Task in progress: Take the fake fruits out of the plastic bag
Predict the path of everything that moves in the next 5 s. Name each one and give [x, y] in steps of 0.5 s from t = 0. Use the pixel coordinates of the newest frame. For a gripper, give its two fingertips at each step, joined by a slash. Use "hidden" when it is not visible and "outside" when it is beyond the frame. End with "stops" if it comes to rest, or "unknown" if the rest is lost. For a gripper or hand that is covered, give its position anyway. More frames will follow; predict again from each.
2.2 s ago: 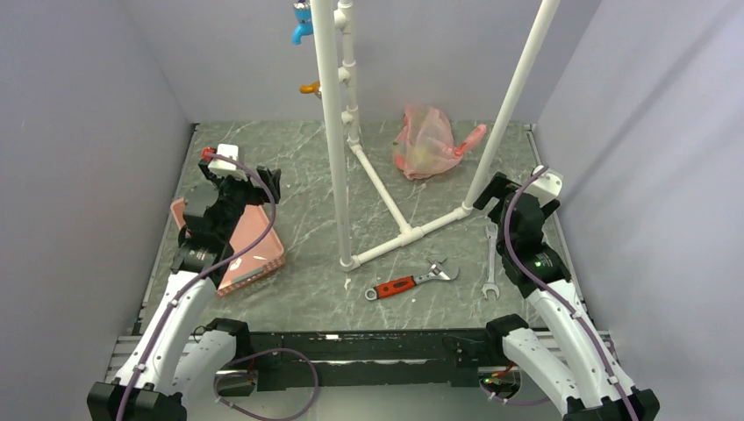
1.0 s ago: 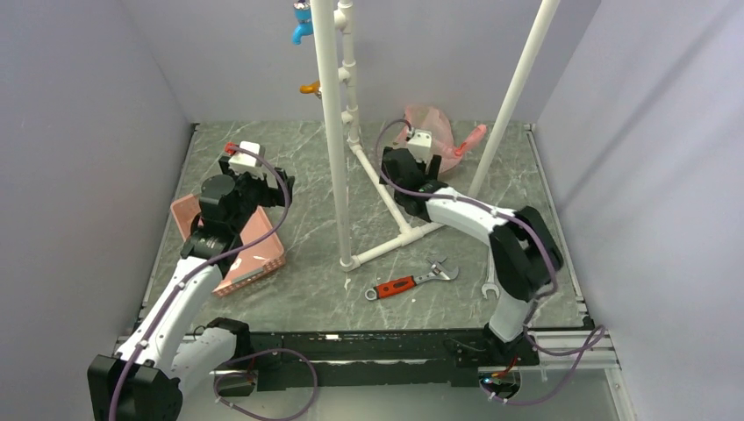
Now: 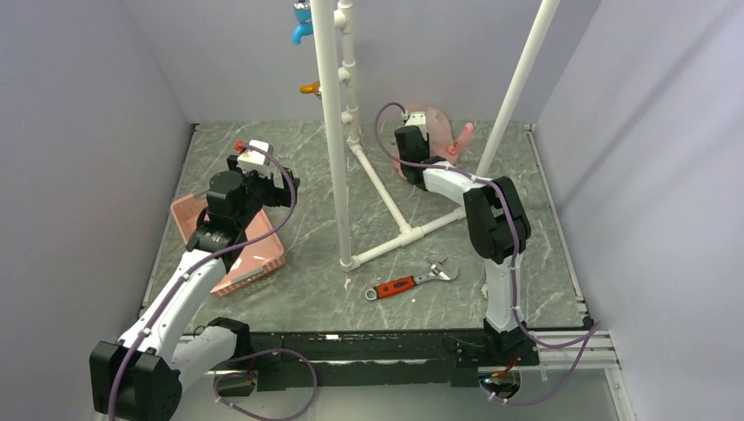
pink plastic bag: [429, 145] [421, 156] [405, 191] [392, 211] [391, 211] [391, 212] [388, 211] [372, 199] [360, 192] [353, 202] [350, 202]
robot's left gripper: [265, 171]/[298, 179] [268, 172]/[302, 181] [270, 174]/[304, 184] [273, 174]/[307, 186] [278, 175]/[311, 188] [285, 176]/[317, 190] [290, 179]/[321, 195] [293, 180]/[323, 196] [309, 186]/[336, 205] [318, 191]/[338, 207] [324, 197]/[332, 203]
robot's right gripper: [412, 159]/[422, 158] [410, 155]/[411, 155] [384, 192]/[385, 192] [343, 225]/[355, 217] [399, 209]/[425, 202] [421, 216]/[440, 220] [398, 224]/[411, 227] [368, 210]/[369, 210] [350, 190]/[351, 191] [338, 194]/[339, 195] [346, 192]/[347, 192]

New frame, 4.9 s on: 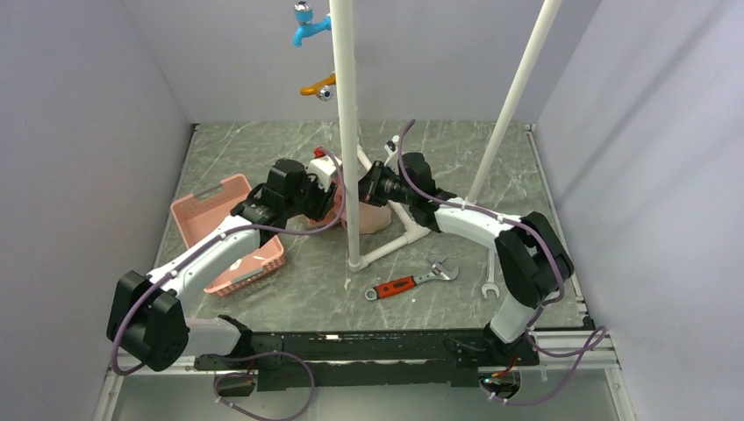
robot's left gripper: [324, 196]/[333, 203] [320, 195]/[320, 195] [319, 193]/[319, 193] [320, 194]/[320, 194] [321, 194]/[321, 194] [321, 195]/[321, 195] [311, 191]/[311, 191] [299, 184]/[325, 198] [308, 185]/[333, 202] [301, 183]/[327, 199] [308, 192]/[308, 192]
robot's right gripper: [345, 193]/[346, 193] [361, 190]/[362, 191] [386, 193]/[393, 193] [368, 198]/[388, 192] [353, 213]/[367, 207] [362, 204]/[364, 203] [390, 198]/[390, 198] [379, 205]/[380, 205] [367, 215]/[367, 214] [364, 224]/[364, 223] [367, 227]/[367, 226]

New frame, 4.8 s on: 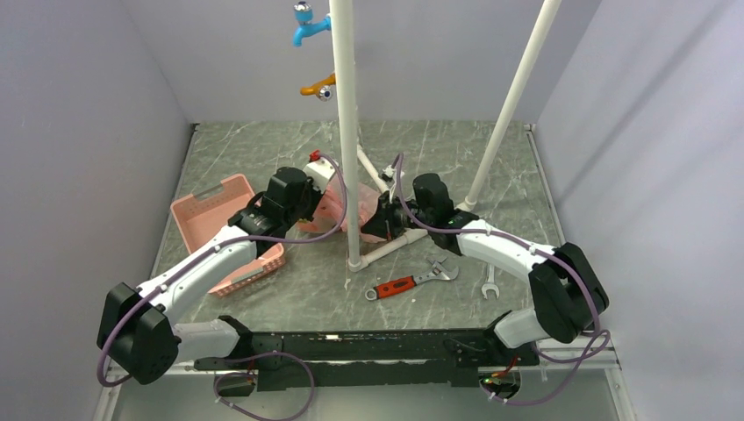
pink plastic bag: [349, 209] [351, 205] [353, 203] [352, 208] [351, 209] [347, 199] [346, 207] [346, 209] [348, 212] [345, 201] [331, 185]
robot's left gripper: [312, 194]/[315, 196] [298, 185]/[298, 185] [304, 186]/[304, 186] [308, 188]/[308, 188] [304, 187]/[304, 187] [292, 174]/[292, 174] [286, 179]/[301, 180] [289, 175]/[322, 191] [313, 166]/[343, 186] [301, 154]/[301, 154] [264, 126]/[264, 126]
robot's right gripper: [362, 229]/[362, 228] [397, 213]/[398, 213] [395, 214]/[410, 214] [354, 183]/[389, 183] [388, 210]/[393, 210] [384, 158]/[385, 158] [397, 170]/[398, 170] [395, 171]/[395, 171] [392, 171]/[393, 171] [395, 173]/[396, 173] [384, 108]/[385, 108]

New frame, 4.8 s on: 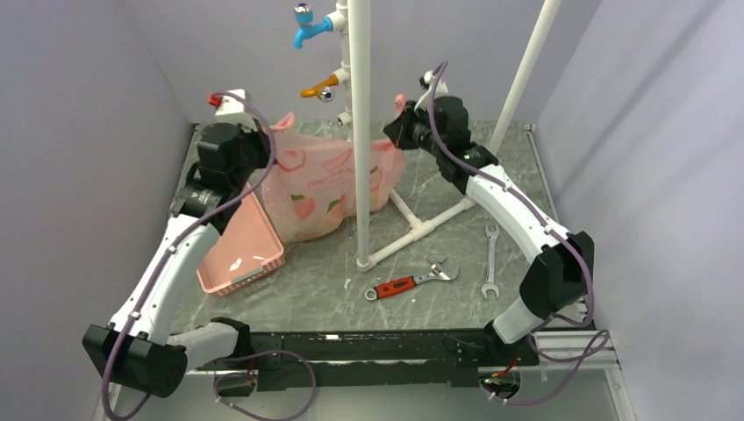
pink plastic bag: [329, 179] [336, 199] [342, 210] [345, 210] [347, 212] [349, 214] [348, 215] [347, 216] [346, 213] [339, 181] [342, 180]
round green fake lime: hidden hidden hidden hidden hidden hidden [332, 222] [332, 222] [332, 219] [335, 201] [339, 201]
robot's left gripper: [271, 138]/[271, 138] [282, 151]/[282, 151] [265, 203]/[283, 201] [257, 178]/[288, 186] [288, 166]/[317, 182] [287, 196]/[287, 196] [289, 194]/[289, 194] [286, 197]/[286, 197] [286, 201]/[286, 201] [280, 138]/[280, 138] [256, 201]/[280, 201]
robot's right gripper: [387, 128]/[387, 128] [394, 156]/[394, 156] [404, 198]/[416, 196] [403, 187]/[433, 181] [398, 186]/[426, 177] [386, 218]/[393, 214] [387, 230]/[397, 224] [357, 217]/[377, 199] [361, 196]/[363, 195] [374, 124]/[374, 124] [369, 130]/[369, 129]

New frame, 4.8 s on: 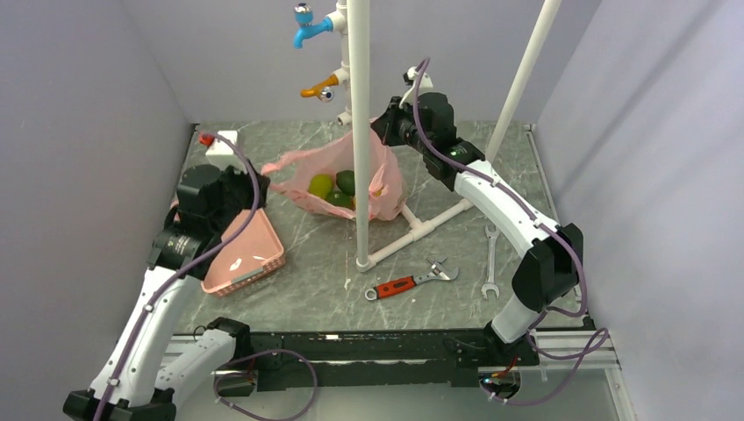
pink plastic bag: [342, 178] [341, 185] [342, 190] [346, 197] [348, 203] [345, 204] [343, 207] [348, 212] stops
round green fake lime: [339, 201] [339, 202] [339, 202] [338, 206] [336, 209] hidden hidden hidden hidden hidden [331, 229]
yellow-green fake fruit: [321, 186] [318, 190] [319, 191] hidden hidden hidden hidden hidden hidden hidden [320, 208]
robot's left gripper: [265, 178]/[269, 178] [261, 221]/[287, 228] [324, 211]/[336, 214] [330, 234]/[339, 234] [320, 249]/[338, 250] [328, 207]/[346, 208] [330, 204]/[349, 205] [326, 211]/[351, 211] [328, 210]/[348, 211] [327, 210]/[344, 211] [322, 229]/[338, 233]
robot's right gripper: [373, 124]/[374, 124] [362, 159]/[363, 159] [354, 159]/[355, 159] [354, 155]/[355, 155] [352, 157]/[352, 156] [354, 165]/[355, 165] [358, 178]/[358, 178] [364, 198]/[365, 198] [366, 202]/[366, 202] [368, 200]/[368, 200] [371, 198]/[371, 198]

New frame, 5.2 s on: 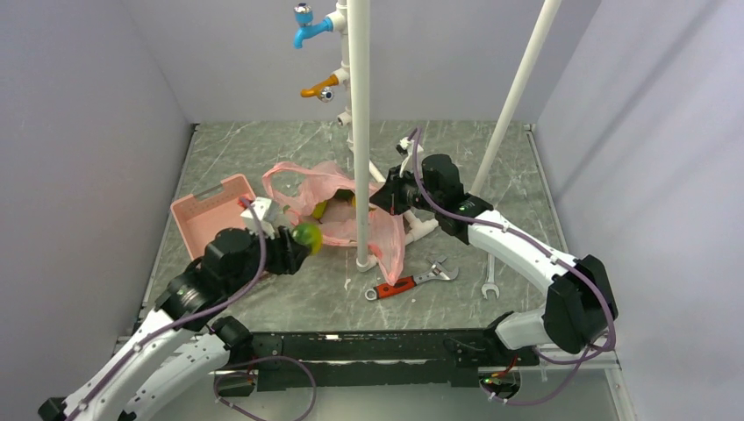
pink plastic bag: [344, 214] [344, 214] [344, 214] [344, 214] [344, 214] [344, 214] [344, 214] [344, 211] [344, 208] [346, 203] [350, 197]
round green fake lime: [306, 240] [257, 240] hidden hidden hidden hidden [263, 254] stops
robot's left gripper: [292, 243]/[310, 247] [234, 251]/[255, 246] [240, 247]/[259, 240] [248, 257]/[267, 250] [240, 260]/[268, 249] [255, 243]/[281, 235] [306, 233]/[324, 230] [330, 219]/[343, 220] [319, 207]/[336, 208] [307, 197]/[332, 198] [303, 190]/[329, 189]

